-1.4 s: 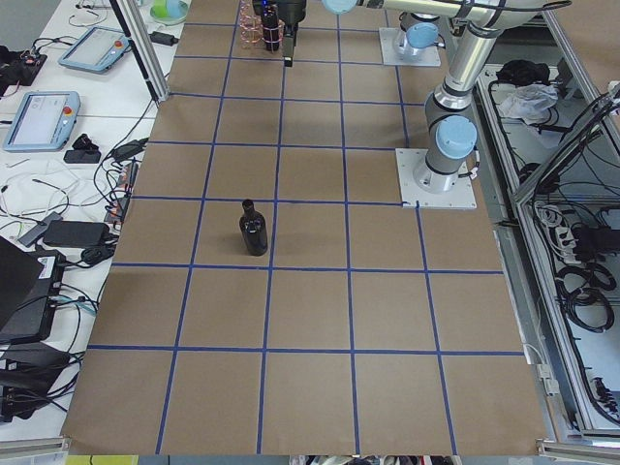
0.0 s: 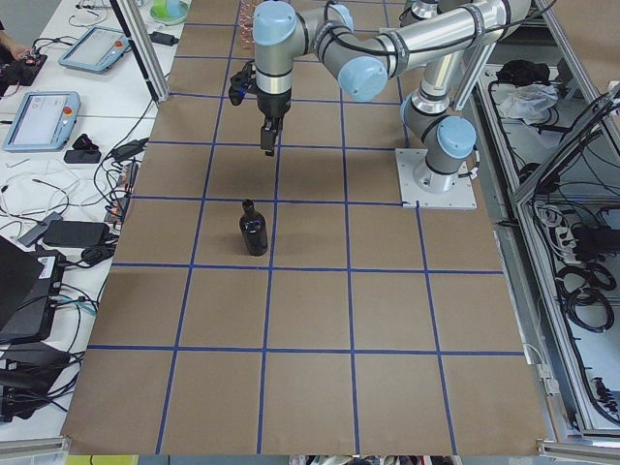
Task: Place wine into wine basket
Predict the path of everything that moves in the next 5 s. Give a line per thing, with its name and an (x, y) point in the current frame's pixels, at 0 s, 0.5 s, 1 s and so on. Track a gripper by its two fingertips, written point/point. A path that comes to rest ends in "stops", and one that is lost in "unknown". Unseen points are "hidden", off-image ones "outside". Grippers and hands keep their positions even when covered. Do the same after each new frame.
dark wine bottle: (253, 231) (253, 231) (253, 231) (253, 231) (253, 231) (253, 231) (253, 231) (256, 221) (270, 184) (293, 132) (311, 102)
robot's left gripper: (271, 151)/(279, 127) (264, 209)/(268, 182) (249, 222)/(253, 194) (243, 225)/(249, 198) (244, 223)/(249, 202) (245, 220)/(248, 203) (246, 219)/(249, 204) (248, 214)/(250, 204) (262, 166)/(264, 157) (286, 111)/(287, 103) (306, 82)/(305, 75)

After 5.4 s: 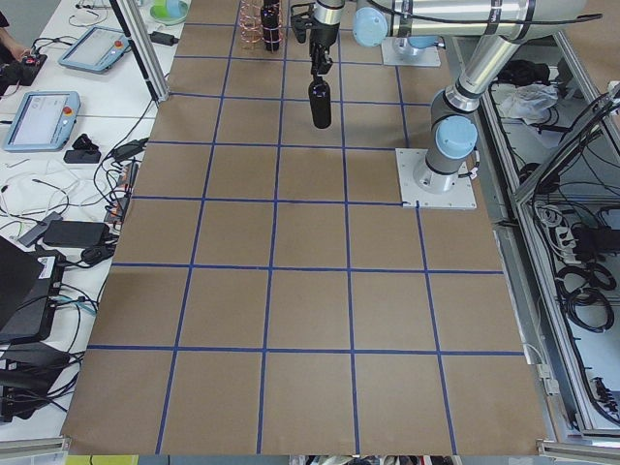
dark wine bottle: (320, 100) (325, 102) (330, 103) (330, 106) (330, 109) (330, 111) (330, 112) (331, 112) stops
robot's left gripper: (316, 81)/(313, 74) (323, 82)/(319, 77) (329, 82)/(324, 77) (329, 83)/(324, 78) (329, 88)/(324, 84) stops

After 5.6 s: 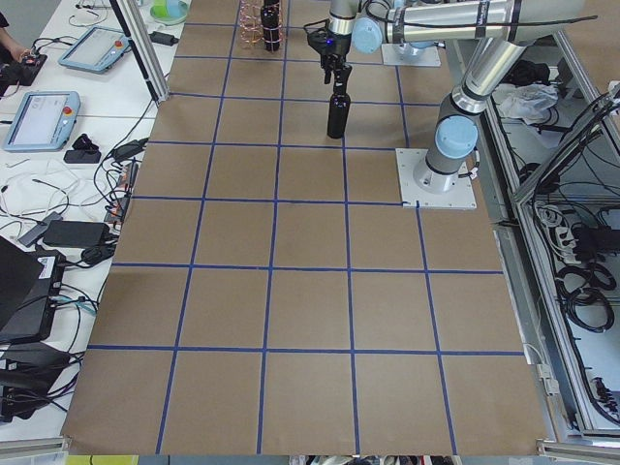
robot's left gripper: (334, 91)/(327, 85) (338, 92)/(326, 82) (328, 81)/(315, 68) (310, 75)/(301, 57) (300, 94)/(290, 70) (301, 133)/(295, 106) (294, 151)/(292, 124) (296, 160)/(296, 134) stops
robot's right gripper: outside outside outside outside outside (307, 38)/(306, 22) (322, 60)/(322, 44) (329, 82)/(329, 65) (333, 88)/(334, 72) (334, 90)/(336, 76) (335, 91)/(336, 81)

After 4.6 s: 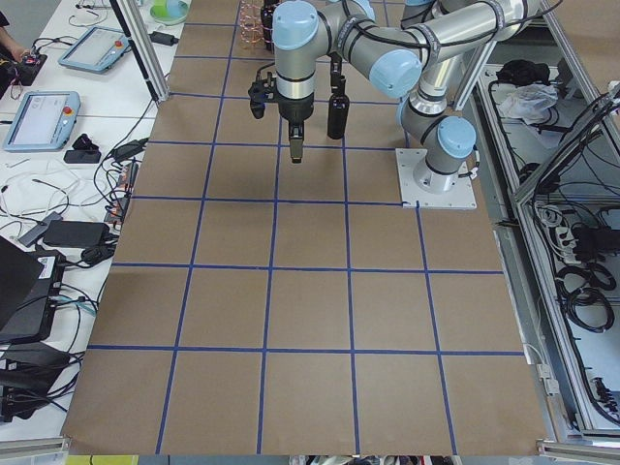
robot's right gripper: (334, 90)/(336, 77) (335, 91)/(337, 82) (336, 87)/(336, 87) (337, 90)/(337, 87) (335, 93)/(337, 78) (336, 93)/(338, 77) (338, 93)/(340, 77) (340, 94)/(342, 78) (340, 92)/(341, 85) (339, 89)/(339, 83) (326, 45)/(326, 40)

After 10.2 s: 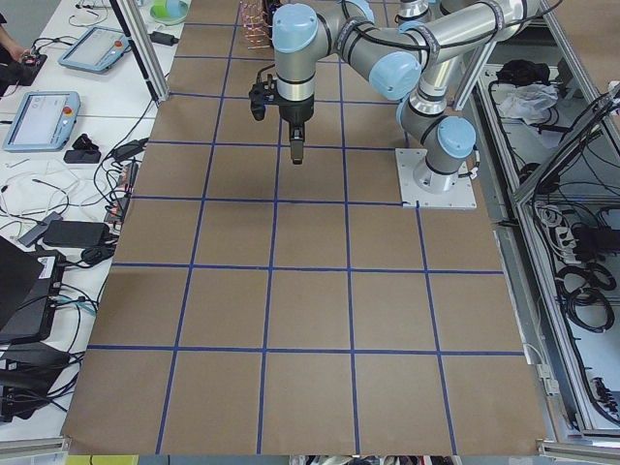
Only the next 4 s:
robot's left gripper: (298, 162)/(297, 136) (298, 162)/(297, 136) (298, 162)/(297, 136) (298, 162)/(297, 136) (298, 162)/(297, 136) (293, 149)/(293, 123) (291, 94)/(288, 75) (301, 71)/(296, 53) (302, 71)/(298, 53)

